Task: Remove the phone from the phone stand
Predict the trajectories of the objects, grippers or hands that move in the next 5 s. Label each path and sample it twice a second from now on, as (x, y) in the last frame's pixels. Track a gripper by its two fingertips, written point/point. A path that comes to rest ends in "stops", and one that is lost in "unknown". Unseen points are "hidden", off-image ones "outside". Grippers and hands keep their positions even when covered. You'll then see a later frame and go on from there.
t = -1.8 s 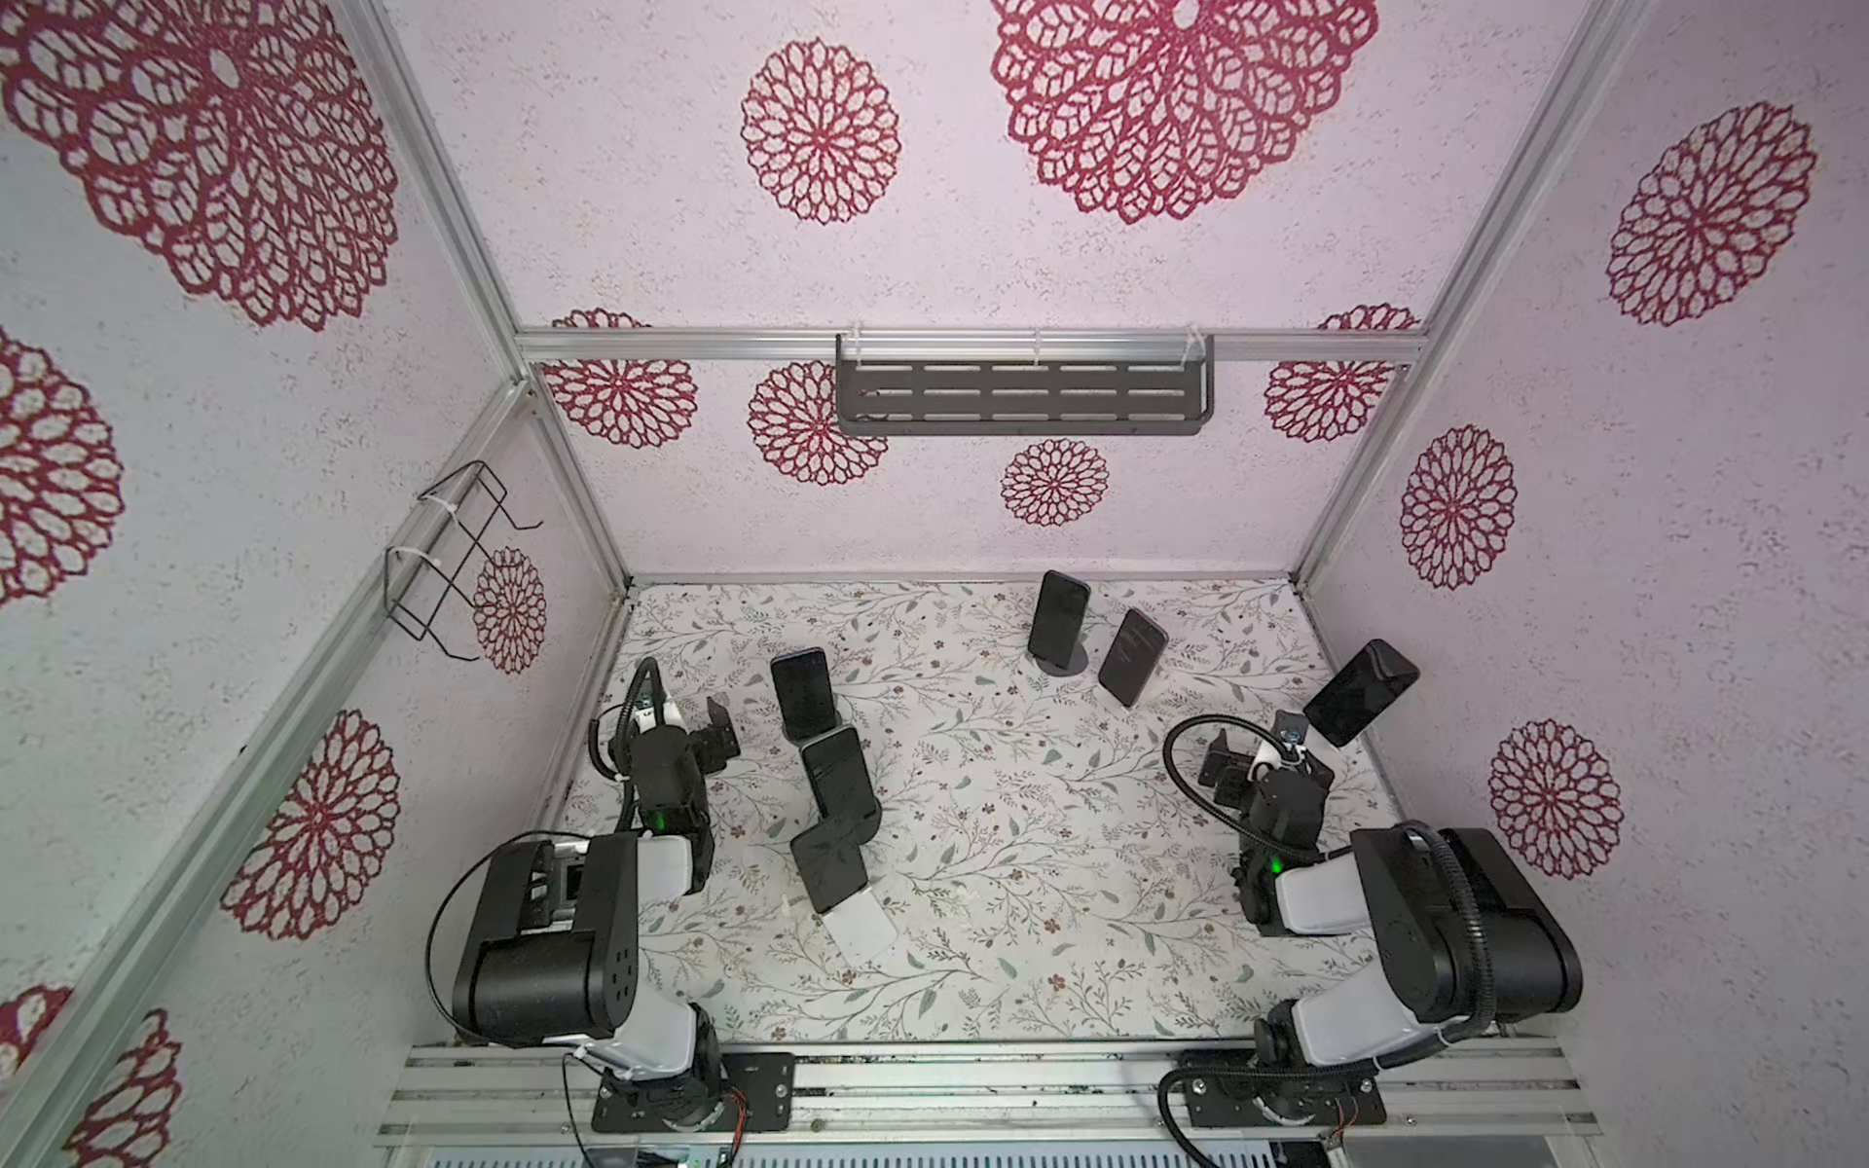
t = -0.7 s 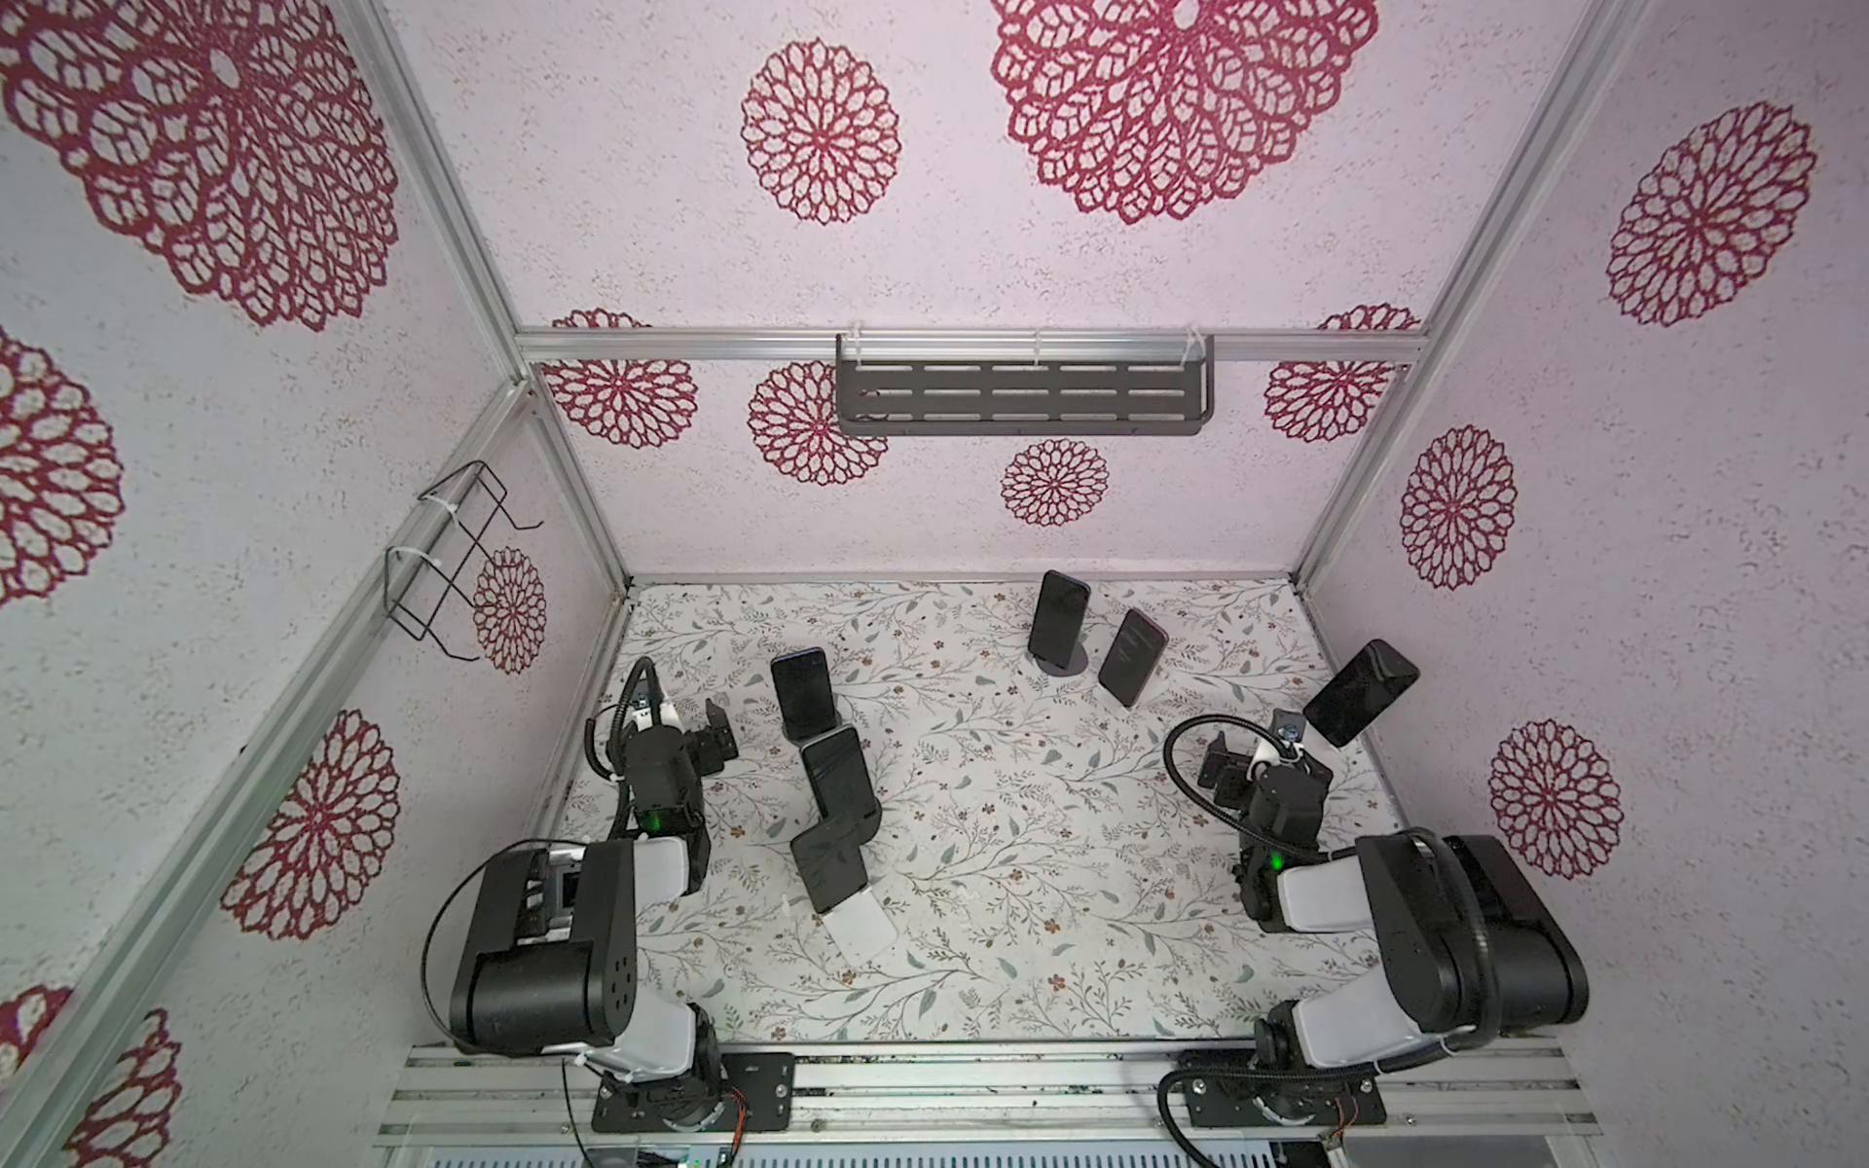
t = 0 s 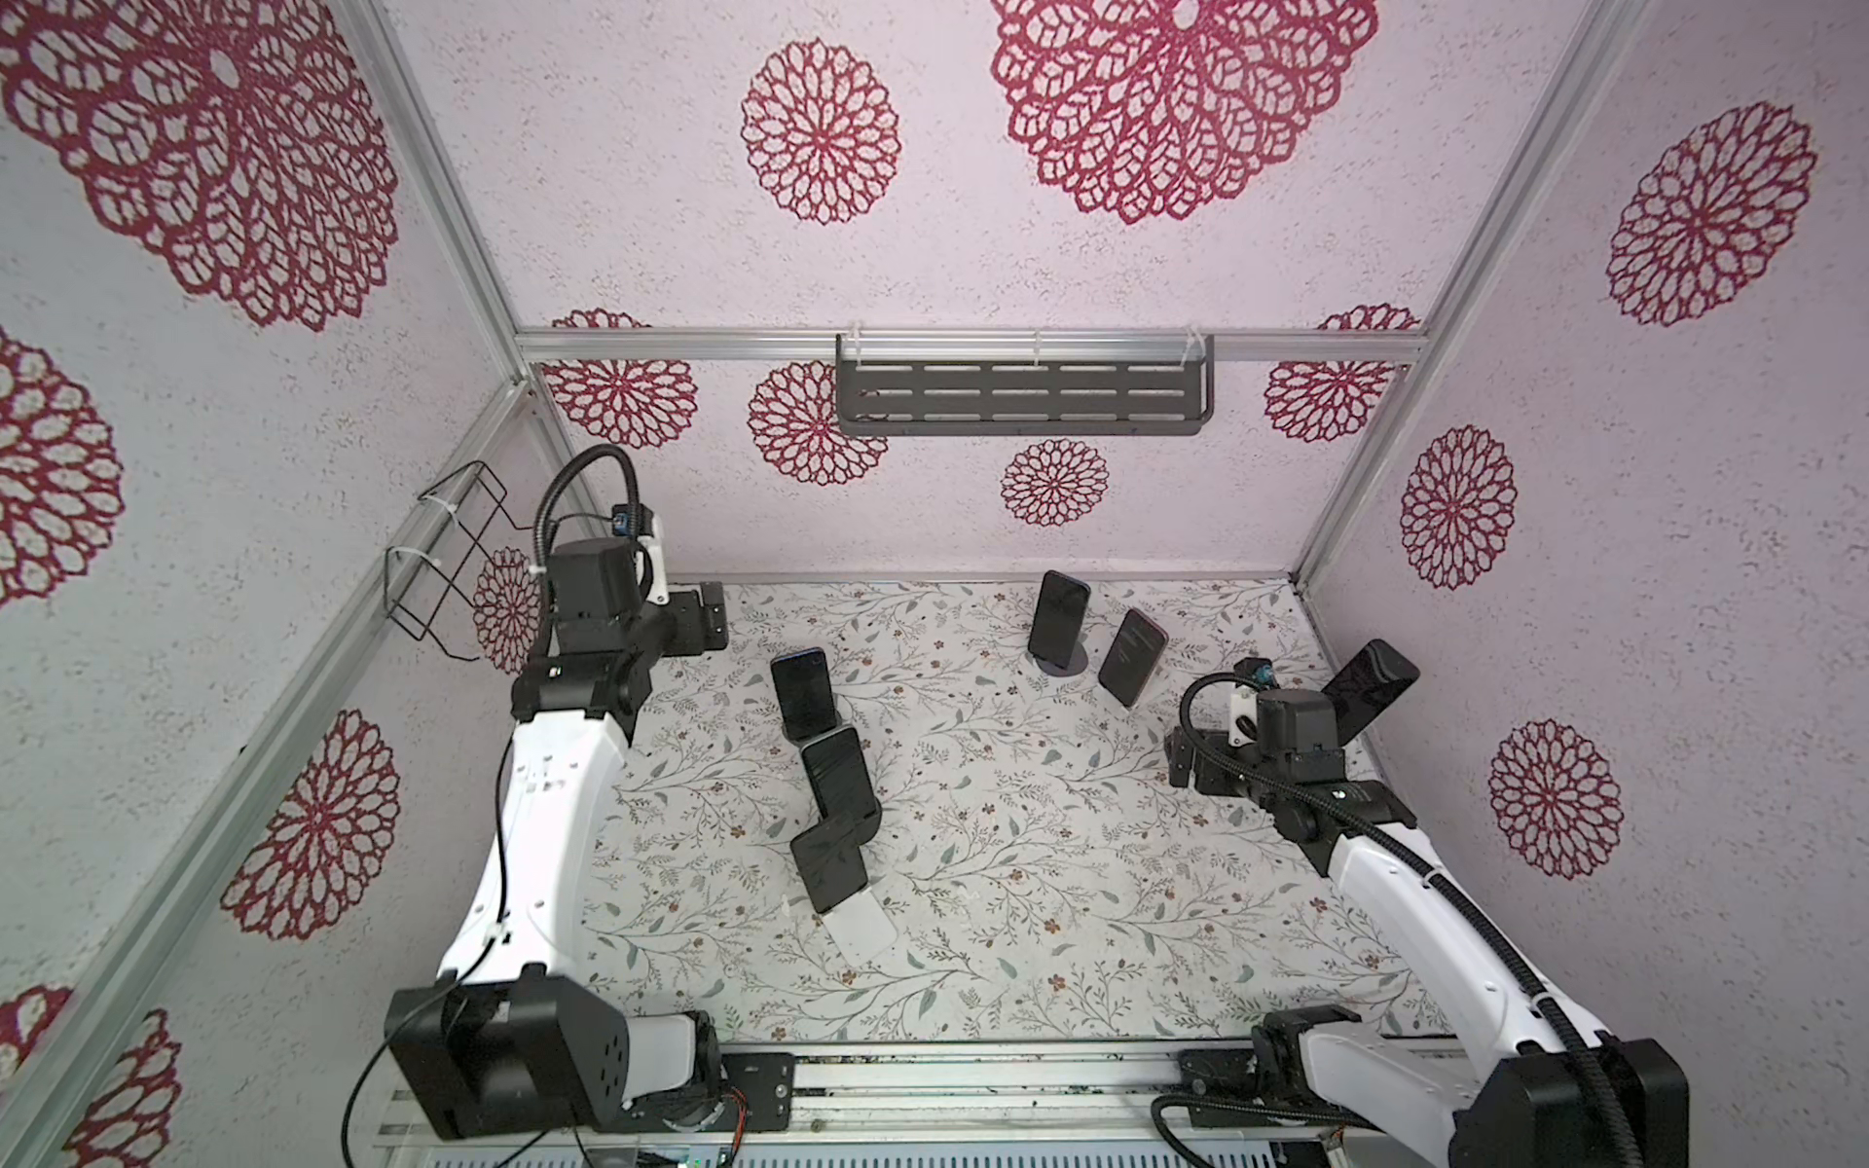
black phone: (803, 692) (803, 692) (803, 692) (809, 695) (809, 683) (813, 627) (872, 625) (947, 664) (978, 700) stops
robot's left gripper: (635, 599)/(718, 596) (752, 636)/(819, 654) (771, 642)/(821, 666) (785, 668)/(804, 678) (795, 671)/(801, 674) (789, 630)/(796, 632) (819, 584)/(826, 583) (920, 663)/(925, 661) (941, 687)/(945, 685) stops
robot's right gripper: (1167, 743)/(1242, 749) (1139, 785)/(1211, 785) (1141, 792)/(1213, 791) (1136, 796)/(1207, 796) (1131, 801)/(1200, 801) (1117, 783)/(1181, 783) (1096, 727)/(1160, 716) (1024, 747)/(1067, 690) (966, 741)/(1000, 677) (959, 738)/(990, 683) (956, 730)/(983, 687)

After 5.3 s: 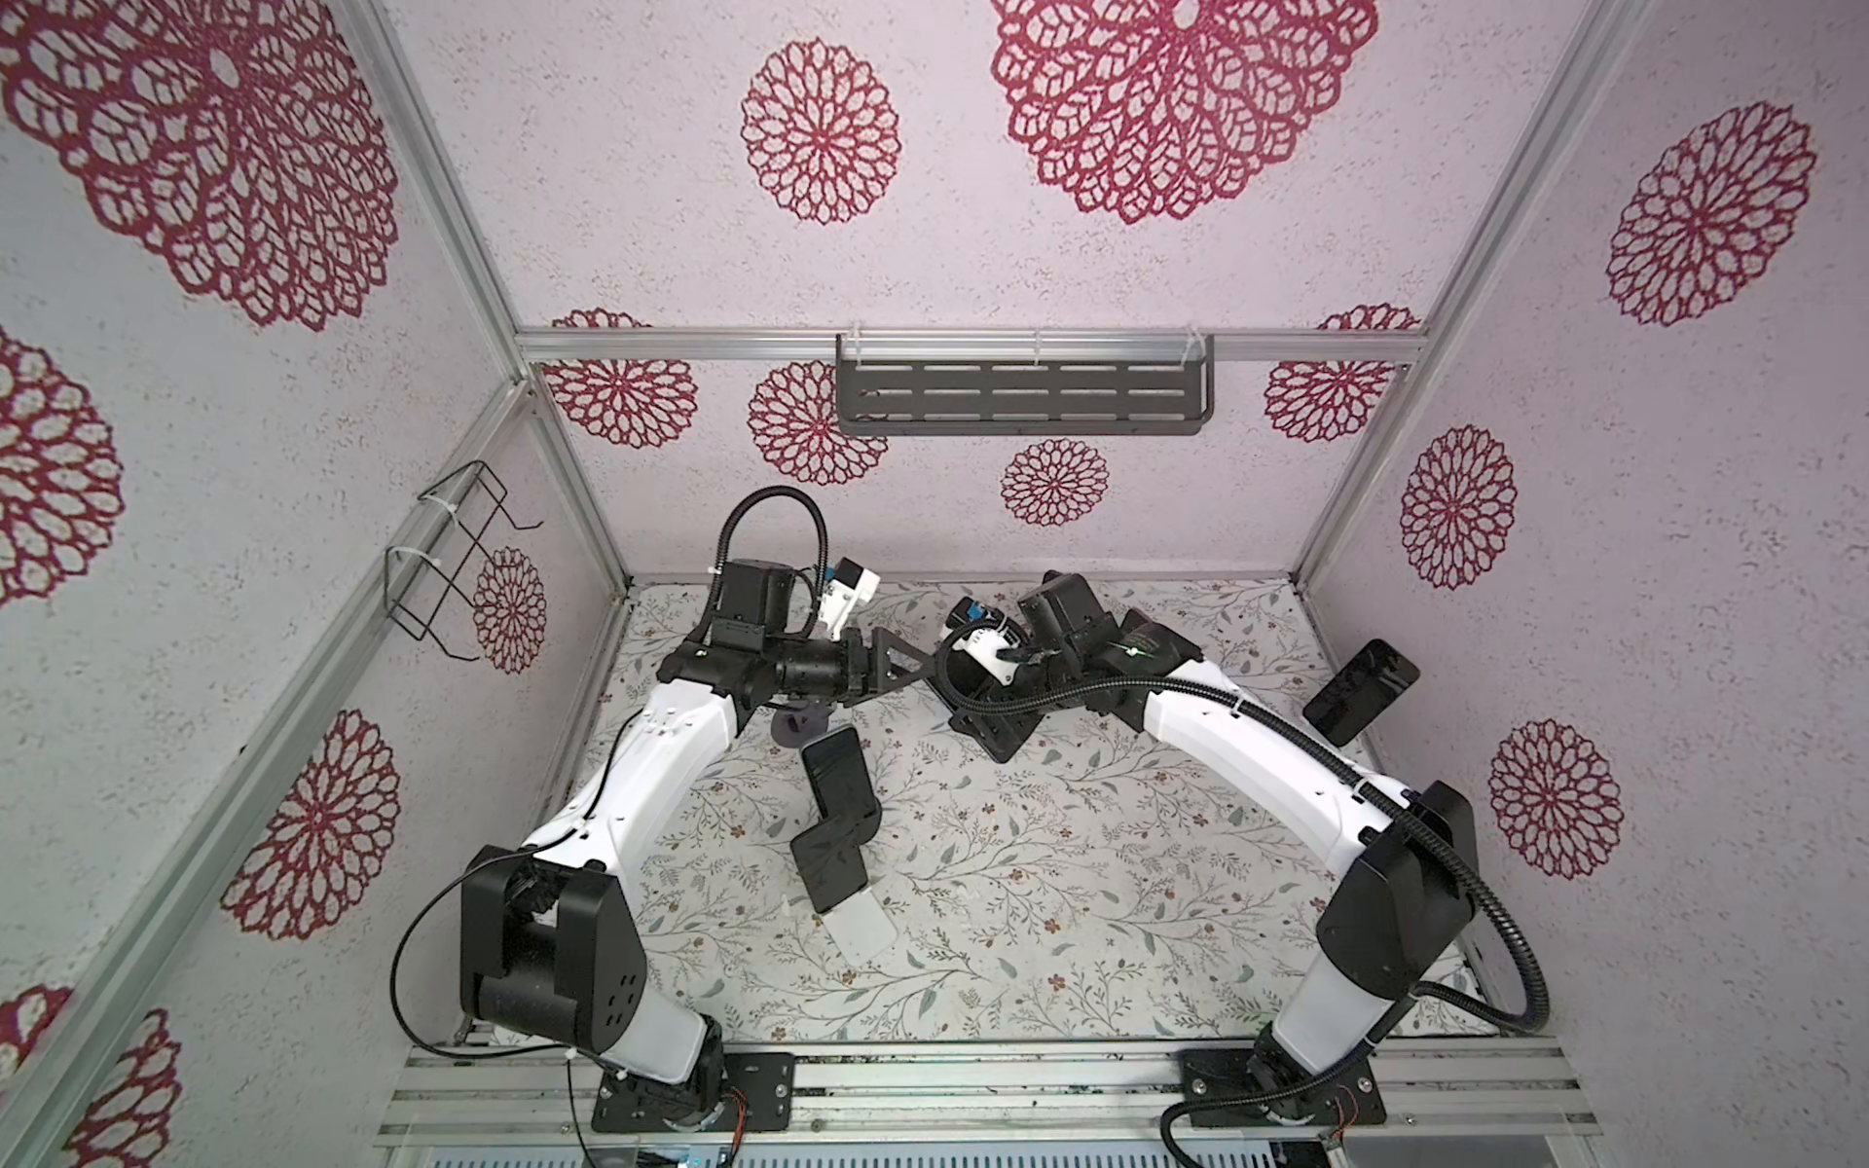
black phone: (987, 710) (980, 702) (951, 686) (932, 698) stops
robot's left gripper: (910, 677)/(935, 666) (828, 633)/(861, 628) (803, 639)/(842, 636) (798, 645)/(839, 641) (788, 646)/(831, 644) (784, 649)/(828, 647) (776, 657)/(825, 659) (766, 682)/(817, 697) (792, 712)/(835, 731) (812, 730)/(842, 746) (817, 737)/(840, 748)
robot's right gripper: (954, 723)/(986, 685) (948, 695)/(994, 678) (925, 682)/(973, 682) (906, 693)/(952, 695) (901, 692)/(946, 696) (900, 692)/(945, 696) (892, 691)/(951, 693) (932, 689)/(997, 678) (1005, 768)/(1065, 749) stops

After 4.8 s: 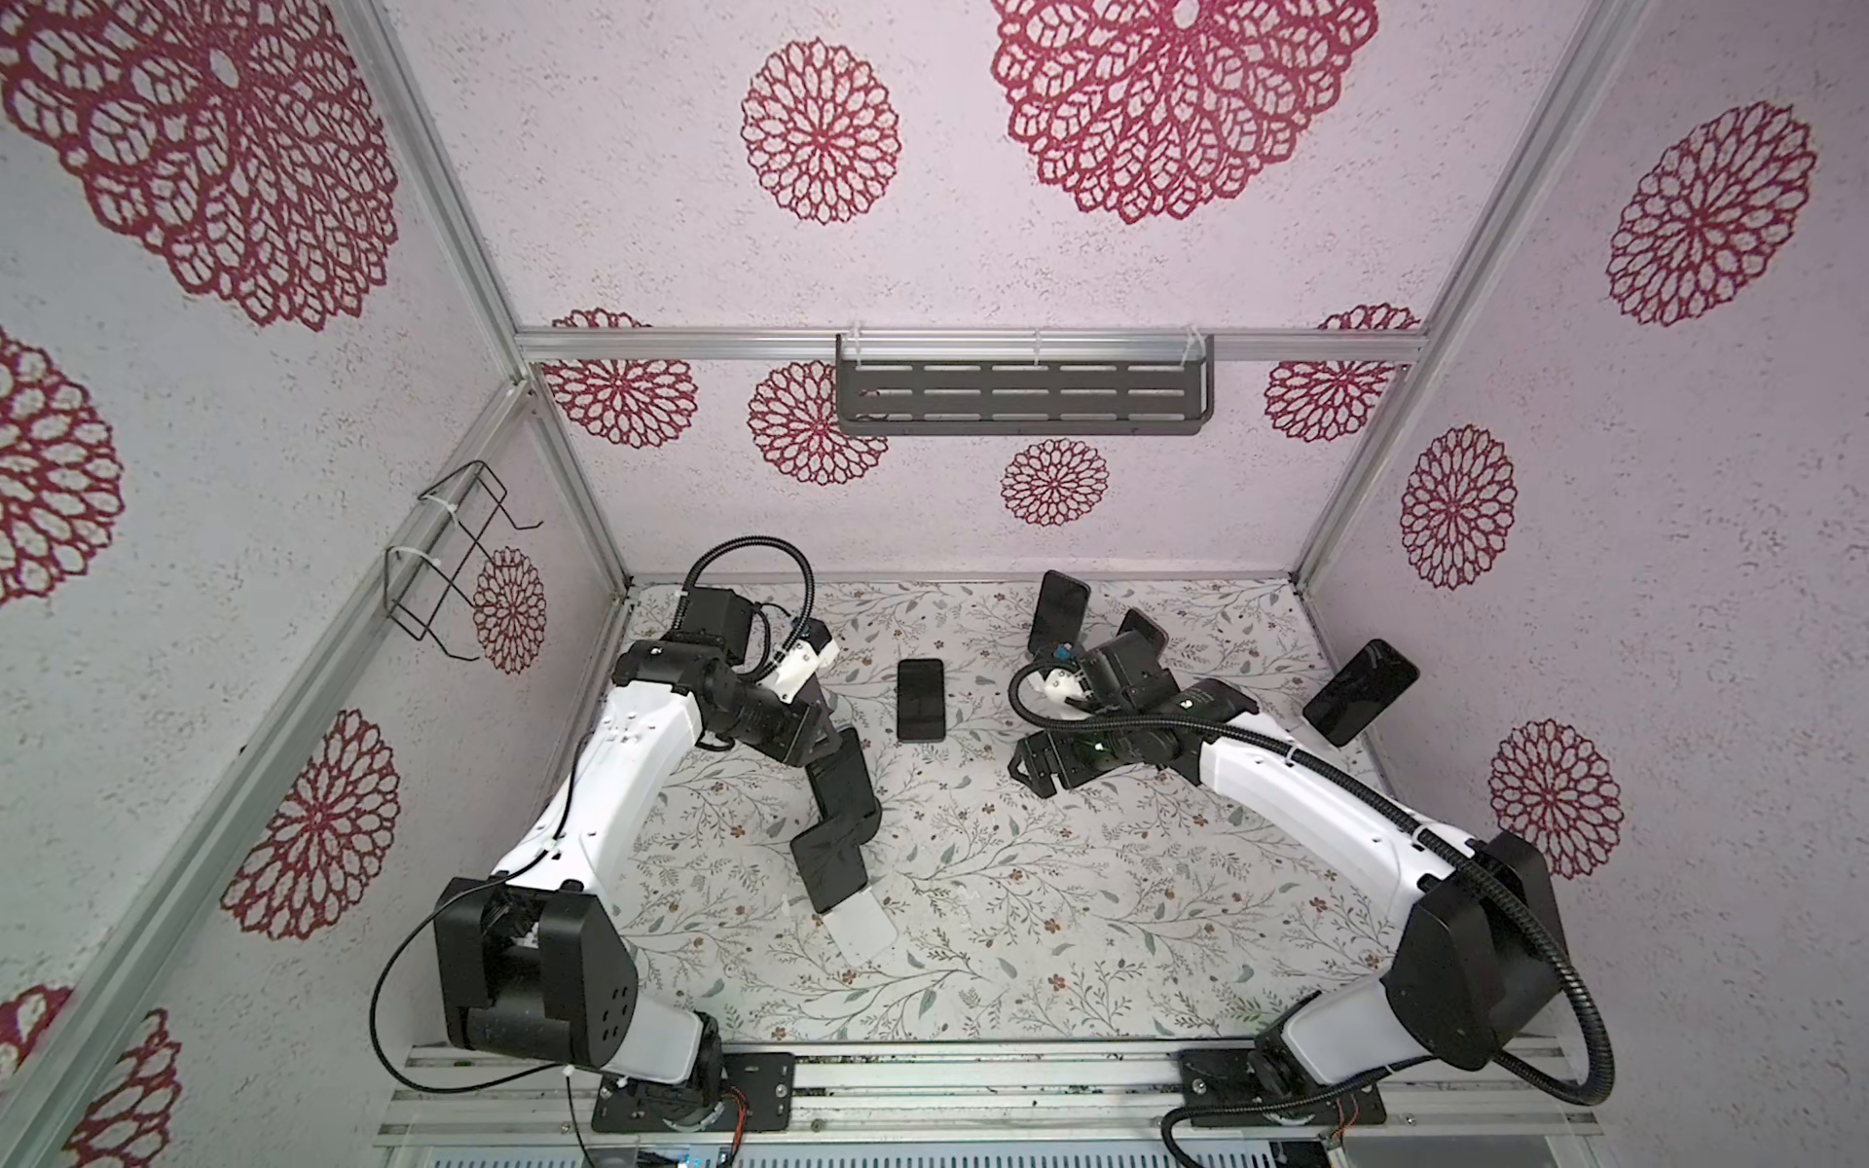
black phone: (841, 777) (841, 774) (851, 762) (892, 731) (921, 736) (929, 742) (932, 745) (932, 745) (938, 742) (962, 749) (975, 765)
robot's left gripper: (816, 734)/(840, 746) (823, 744)/(834, 749) (830, 741)/(835, 744) (860, 700)/(865, 701) (887, 708)/(891, 706) (890, 708)/(894, 706) (891, 708)/(894, 706) (891, 706)/(894, 705) (888, 706)/(894, 703) (852, 685)/(879, 680) (797, 657)/(834, 653)
robot's right gripper: (1013, 771)/(1068, 747) (1013, 776)/(1061, 753) (1013, 775)/(1060, 752) (1008, 747)/(1054, 715) (930, 782)/(973, 721) (922, 784)/(957, 718) (915, 766)/(948, 704) (913, 767)/(943, 715) (910, 766)/(939, 723) (931, 754)/(972, 724) (951, 766)/(1004, 759)

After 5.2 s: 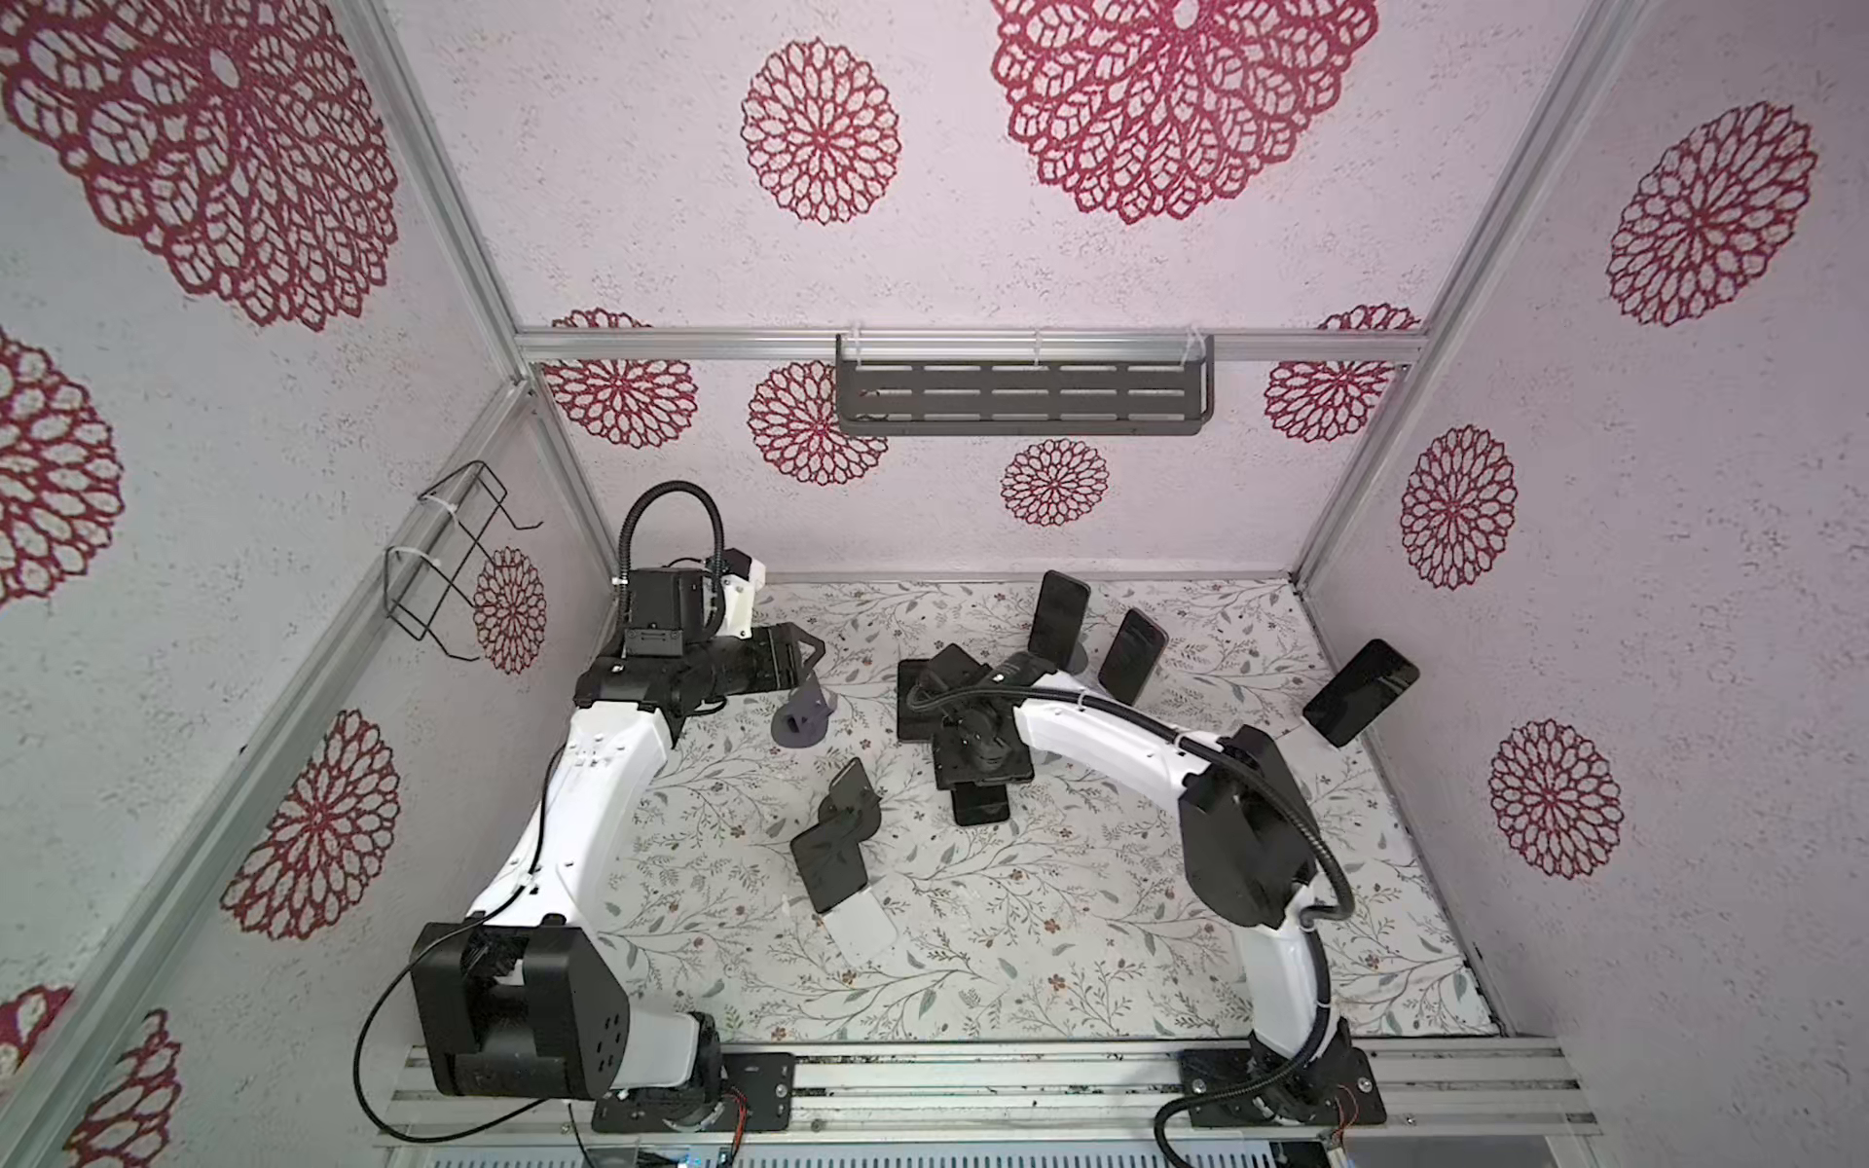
black phone: (975, 774) (932, 791) stops
robot's left gripper: (784, 653)/(823, 648) (778, 652)/(816, 646) (774, 652)/(813, 645) (774, 652)/(812, 645) (776, 652)/(813, 645) (776, 652)/(813, 645) (777, 652)/(814, 645) (779, 652)/(816, 646) (783, 656)/(819, 651) (797, 689)/(840, 702) (811, 805)/(856, 827)
robot's right gripper: (947, 780)/(1000, 775) (906, 795)/(957, 796) (893, 792)/(944, 795) (891, 793)/(949, 795) (903, 794)/(959, 797) (894, 790)/(955, 792) (900, 790)/(962, 791) (896, 783)/(955, 783) (892, 777)/(952, 778) (939, 749)/(1009, 744) (1038, 731)/(1110, 727)

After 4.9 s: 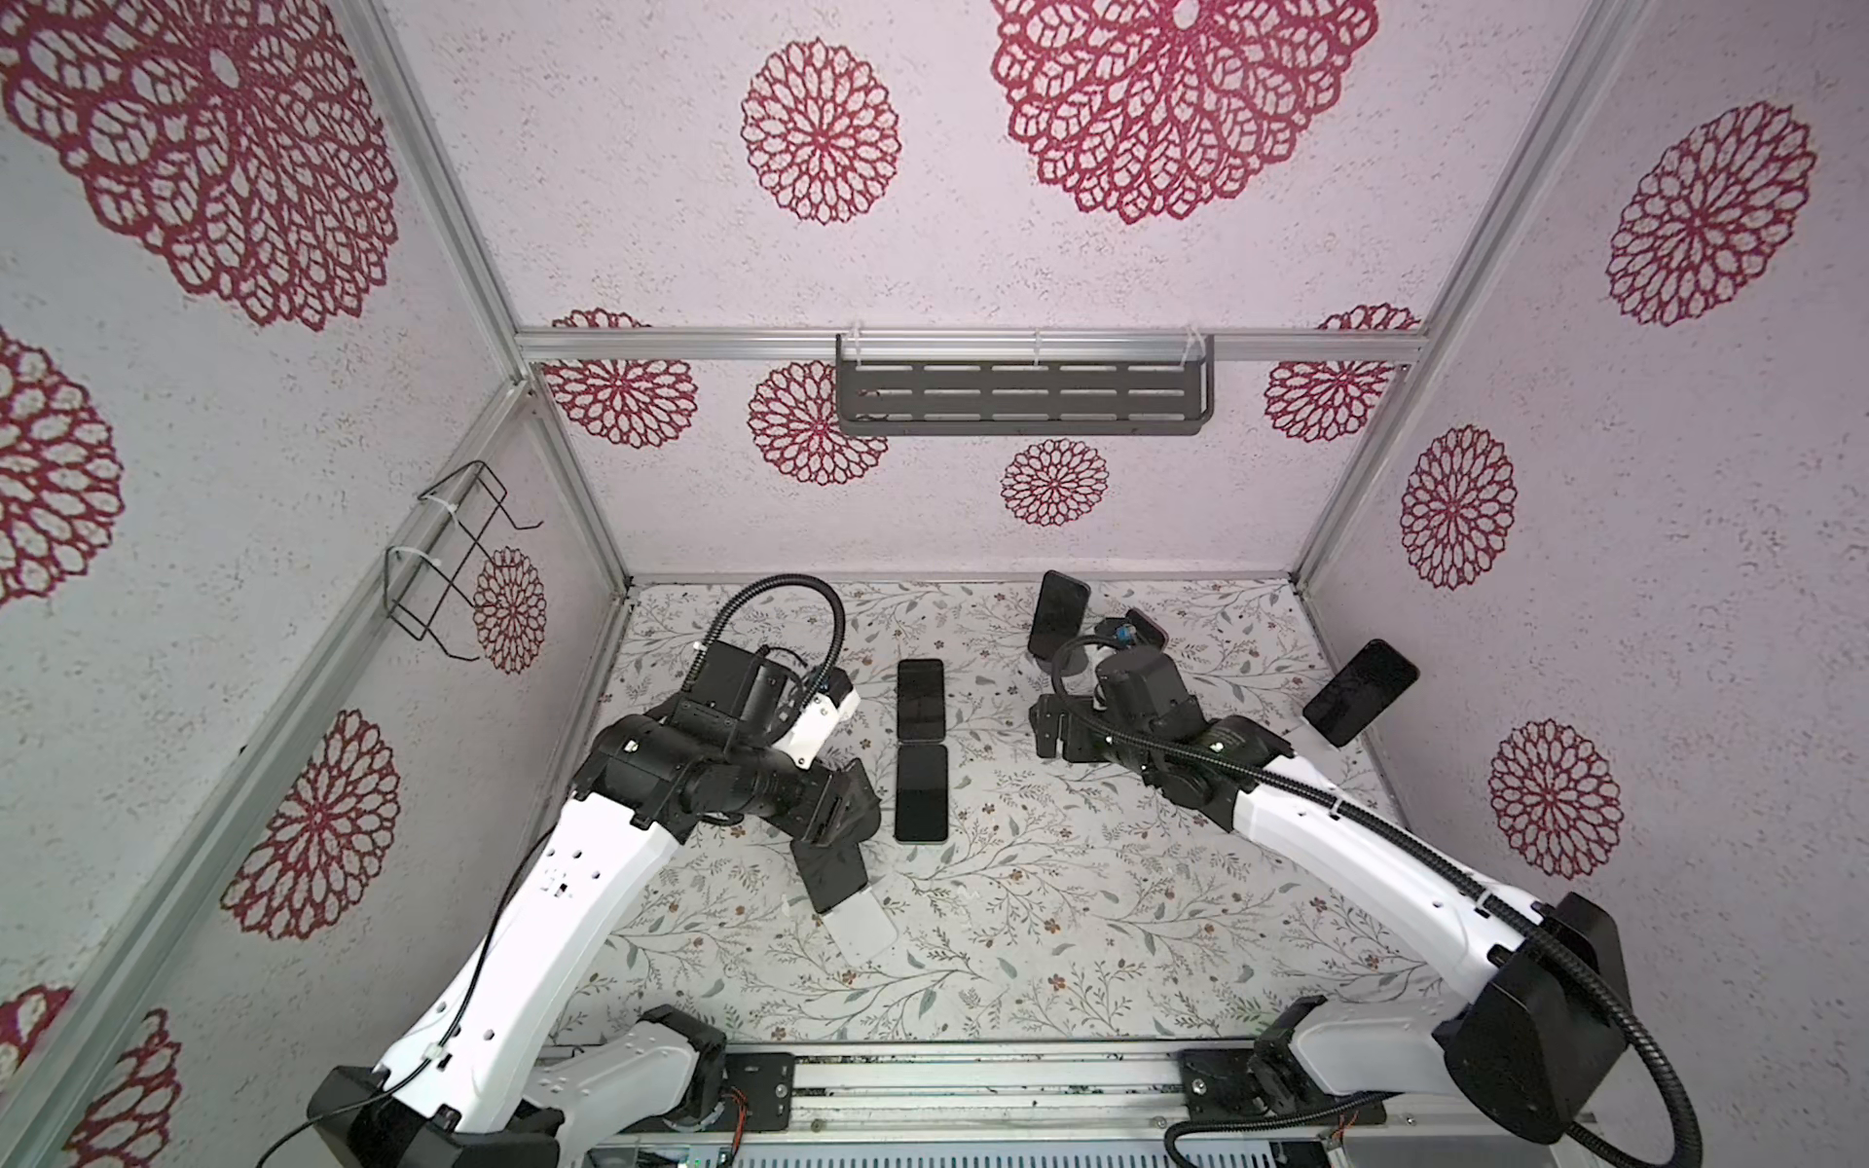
black phone: (829, 864) (829, 864) (832, 861) (841, 821) (908, 759) (940, 748) (947, 747) (956, 736) (974, 709) (1000, 675) (995, 684)
robot's left gripper: (819, 785)/(863, 809) (807, 818)/(849, 837) (823, 828)/(832, 833) (826, 802)/(833, 807) (878, 728)/(884, 730) (900, 718)/(905, 716) (908, 713)/(912, 712) (908, 711)/(912, 709) (876, 701)/(899, 691) (790, 673)/(833, 669) (768, 670)/(816, 669)
robot's right gripper: (1029, 717)/(1102, 716) (1045, 730)/(1116, 722) (1043, 734)/(1114, 724) (1027, 749)/(1095, 732) (984, 761)/(1034, 703) (970, 795)/(994, 720) (944, 784)/(961, 712) (939, 769)/(952, 716) (944, 740)/(972, 696) (973, 666)/(1022, 657) (972, 687)/(1019, 685)

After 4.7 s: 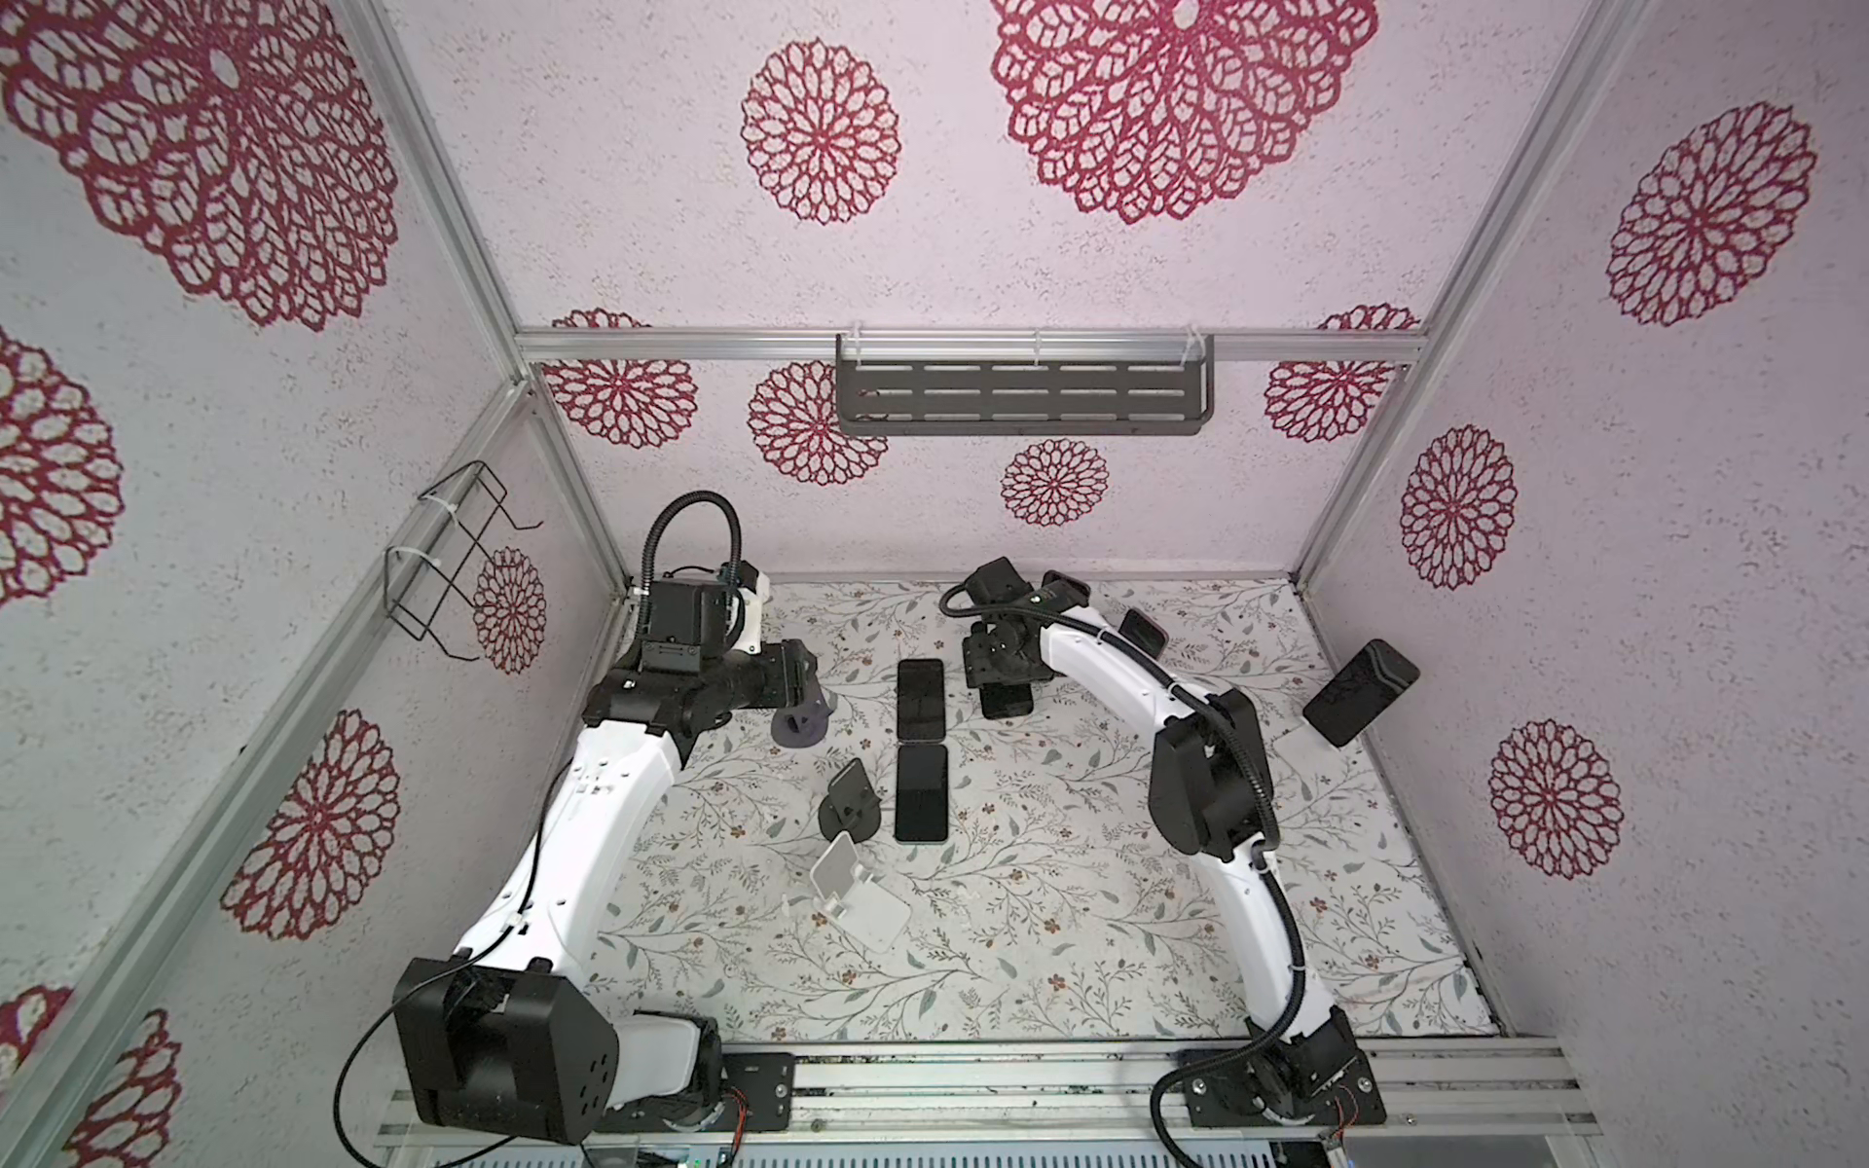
black phone: (1002, 675) (991, 690) (979, 693) stops
robot's left gripper: (770, 666)/(817, 664) (769, 675)/(818, 673) (776, 681)/(825, 679) (777, 681)/(827, 680) (778, 684)/(827, 683) (778, 685)/(828, 684) (783, 686)/(833, 686) (798, 685)/(849, 690) stops
robot's right gripper: (976, 672)/(1024, 668) (968, 695)/(1014, 693) (953, 690)/(998, 692) (947, 683)/(991, 687) (941, 681)/(994, 686) (944, 683)/(995, 687) (972, 627)/(1040, 623) (1114, 639)/(1174, 627) (1138, 640)/(1190, 626) (1124, 647)/(1162, 637) (1137, 646)/(1157, 640)

